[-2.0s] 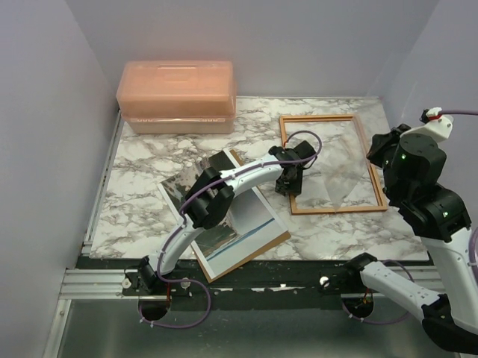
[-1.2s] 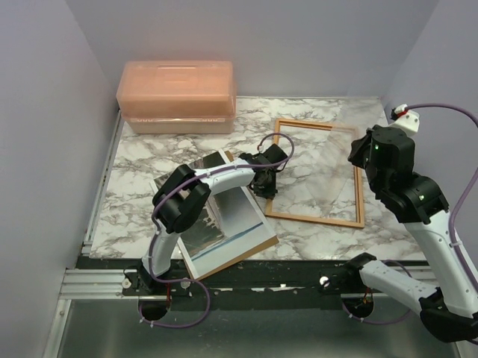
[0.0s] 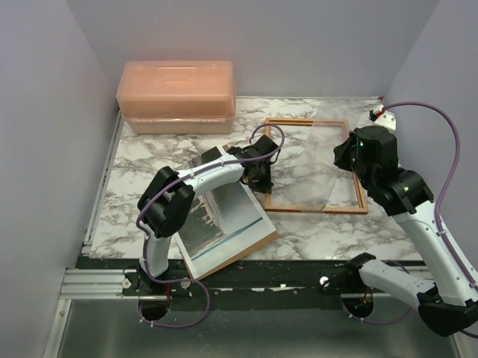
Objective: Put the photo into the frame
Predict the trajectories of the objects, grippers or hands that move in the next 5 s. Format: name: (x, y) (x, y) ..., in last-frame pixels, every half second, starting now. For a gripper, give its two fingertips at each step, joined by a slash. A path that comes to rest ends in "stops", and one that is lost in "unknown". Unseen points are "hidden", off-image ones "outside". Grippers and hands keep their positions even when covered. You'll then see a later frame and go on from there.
wooden picture frame: (311, 165) (322, 172) (291, 188) (284, 191) (284, 191) (284, 191) (284, 191) (283, 192) (281, 194) stops
clear glass pane: (330, 154) (329, 155) (306, 163) (299, 164) (295, 165) (291, 164) (291, 166) (290, 174) (287, 182) stops
robot's left gripper: (266, 191)/(269, 191) (270, 190)/(274, 190) (240, 214)/(243, 214) (231, 221)/(246, 221) (224, 202)/(242, 198) (213, 205)/(229, 202) (227, 204)/(239, 202) (233, 204)/(235, 204) (228, 204)/(231, 204) (220, 208)/(227, 207) (224, 208)/(230, 207)
robot's right gripper: (338, 148)/(338, 148) (336, 148)/(337, 148) (322, 152)/(322, 152) (314, 151)/(314, 151) (300, 145)/(301, 145) (293, 139)/(293, 139) (310, 142)/(310, 142) (308, 153)/(308, 153) (306, 165)/(306, 165) (305, 165)/(305, 165) (305, 161)/(305, 161)

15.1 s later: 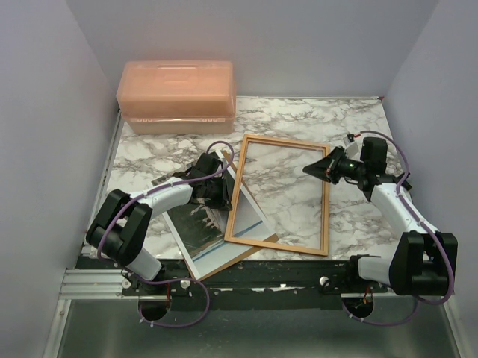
robot's right gripper: (305, 169)/(305, 169) (304, 167)/(304, 167) (303, 168)/(303, 168) (304, 167)/(304, 167) (304, 169)/(304, 169) (303, 170)/(303, 170) (302, 168)/(302, 169) (301, 169)/(301, 169) (303, 175)/(303, 175) (303, 181)/(304, 182) (298, 179)/(306, 188)

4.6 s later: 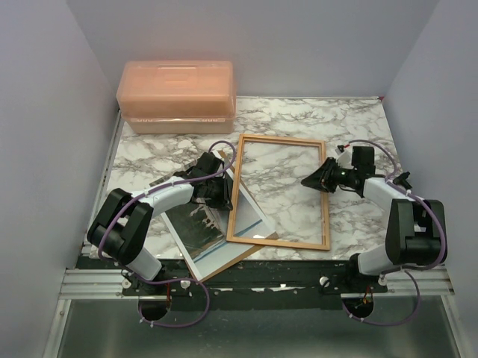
wooden picture frame: (280, 192) (280, 192) (280, 192) (280, 192) (280, 192) (282, 192) (289, 191) (298, 187) (305, 182) (309, 176) (309, 175)
clear glass pane: (281, 191) (280, 191) (280, 192) (280, 192) (280, 192) (282, 192) (289, 191) (298, 187) (305, 182) (309, 176) (309, 175)
robot's left gripper: (230, 208)/(231, 207) (230, 208)/(231, 208) (230, 208)/(232, 207) (230, 208)/(232, 207) (228, 207)/(231, 207) (228, 207)/(240, 205) (241, 212)/(249, 211) (256, 213)/(263, 212) (264, 211)/(273, 210) (271, 206)/(282, 205) (271, 206)/(286, 204)
robot's right gripper: (302, 182)/(304, 183) (297, 179)/(307, 189) (295, 182)/(311, 192) (299, 187)/(319, 196) (305, 183)/(326, 192) (313, 187)/(335, 196) (314, 190)/(336, 199) (323, 177)/(347, 187) (330, 176)/(353, 185) (332, 163)/(355, 171) (332, 161)/(355, 170)

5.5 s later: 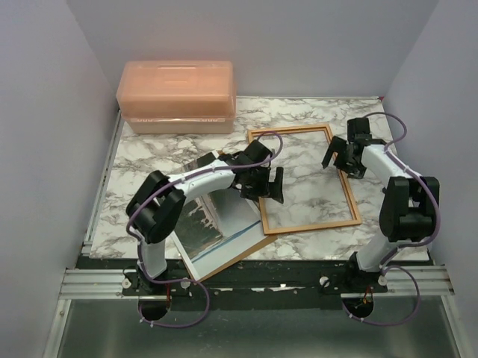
wooden picture frame: (300, 178) (300, 178) (300, 178) (300, 178) (301, 178) (301, 179) (302, 179) (304, 179) (307, 179) stops
clear glass pane: (300, 178) (300, 178) (300, 178) (300, 178) (301, 178) (301, 179) (302, 179) (304, 179) (307, 179) stops
coastal landscape photo: (209, 212) (209, 212) (209, 212) (209, 212) (209, 212) (210, 212) (211, 212) (212, 207) (212, 202) (208, 206) (208, 209)
robot's left gripper: (258, 200)/(282, 200) (235, 189)/(258, 190) (189, 201)/(211, 194) (161, 212)/(183, 199) (160, 218)/(182, 205) (165, 212)/(186, 199) (165, 211)/(186, 198) (168, 207)/(189, 194) (173, 175)/(194, 165) (167, 186)/(191, 178) (164, 198)/(188, 191)
robot's right gripper: (325, 167)/(348, 176) (323, 172)/(345, 182) (285, 171)/(308, 177) (232, 189)/(255, 188) (228, 191)/(252, 190) (227, 194)/(250, 194) (228, 193)/(249, 194) (230, 193)/(252, 194) (232, 199)/(254, 201) (230, 205)/(251, 207) (234, 210)/(254, 212)

